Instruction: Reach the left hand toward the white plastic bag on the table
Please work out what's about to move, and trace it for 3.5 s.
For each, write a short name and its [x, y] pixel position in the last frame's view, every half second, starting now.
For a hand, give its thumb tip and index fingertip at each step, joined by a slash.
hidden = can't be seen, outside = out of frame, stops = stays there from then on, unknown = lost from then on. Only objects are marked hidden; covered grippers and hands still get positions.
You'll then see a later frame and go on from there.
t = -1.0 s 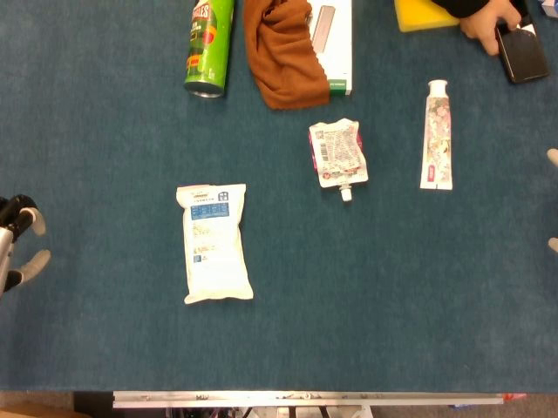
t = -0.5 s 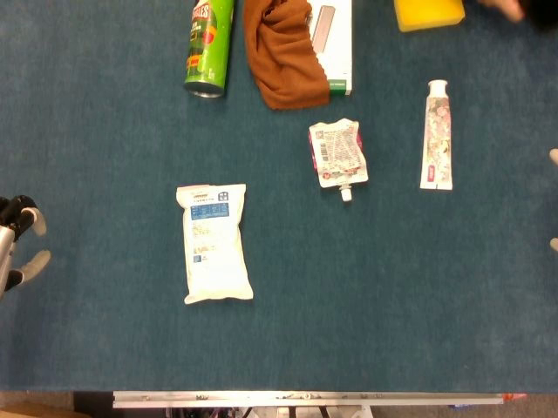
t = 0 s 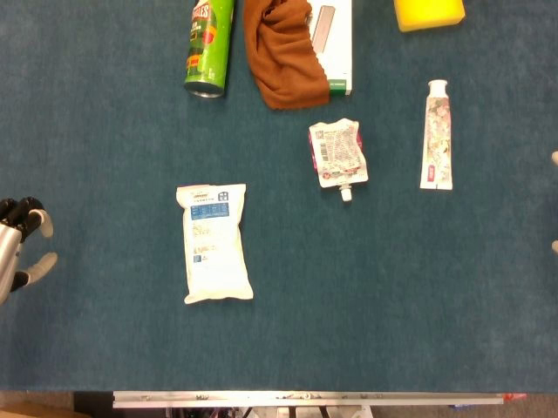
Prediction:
left robot hand: [54, 256]/[48, 234] [55, 256]/[50, 235] [69, 262]/[41, 249] [81, 271]/[28, 271] [67, 272]/[30, 274] [61, 267]/[47, 268] [85, 231]/[99, 269] [116, 222]/[130, 279]

